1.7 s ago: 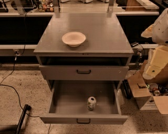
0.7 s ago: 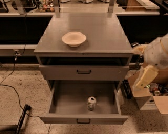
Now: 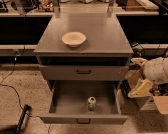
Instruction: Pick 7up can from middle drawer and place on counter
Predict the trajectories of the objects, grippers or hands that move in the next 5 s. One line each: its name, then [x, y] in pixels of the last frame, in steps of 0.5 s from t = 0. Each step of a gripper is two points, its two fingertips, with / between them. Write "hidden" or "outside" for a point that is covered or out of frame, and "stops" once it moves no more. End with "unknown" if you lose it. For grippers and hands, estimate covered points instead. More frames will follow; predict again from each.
7up can: [92, 103] [92, 103] [92, 103] [92, 103] [92, 103] [92, 103] [92, 103] [92, 103] [92, 103] [92, 103] [93, 100]
robot gripper: [129, 96]/[131, 60] [125, 96]/[128, 61] [115, 98]/[119, 66] [106, 101]/[110, 72] [101, 105]/[105, 78] [97, 107]/[102, 82] [94, 108]/[100, 85] [91, 110]/[98, 88] [88, 111]/[95, 90] [87, 107]/[92, 94] [89, 102]/[92, 92]

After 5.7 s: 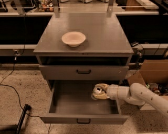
7up can: [97, 93] [102, 89] [105, 88] [104, 85] [104, 81] [105, 70] [105, 60] [102, 49] [99, 43] [100, 39] [103, 36]
robot gripper: [93, 95]/[95, 86] [98, 91]/[99, 81] [102, 91]/[102, 79] [101, 87]/[101, 76] [101, 84]/[100, 72] [102, 71]/[101, 60] [102, 58]/[101, 48] [99, 45]/[99, 38] [96, 38]/[98, 31] [96, 34]/[99, 28] [99, 31]/[101, 26]

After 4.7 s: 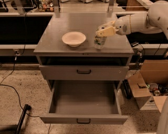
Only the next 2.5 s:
7up can: [101, 37] [104, 35] [105, 35] [104, 35] [103, 36] [102, 37]
robot gripper: [96, 33]/[99, 27] [100, 30]/[102, 25] [100, 30]/[102, 25] [100, 31]/[103, 24] [100, 31]/[108, 20] [101, 31]/[111, 17]

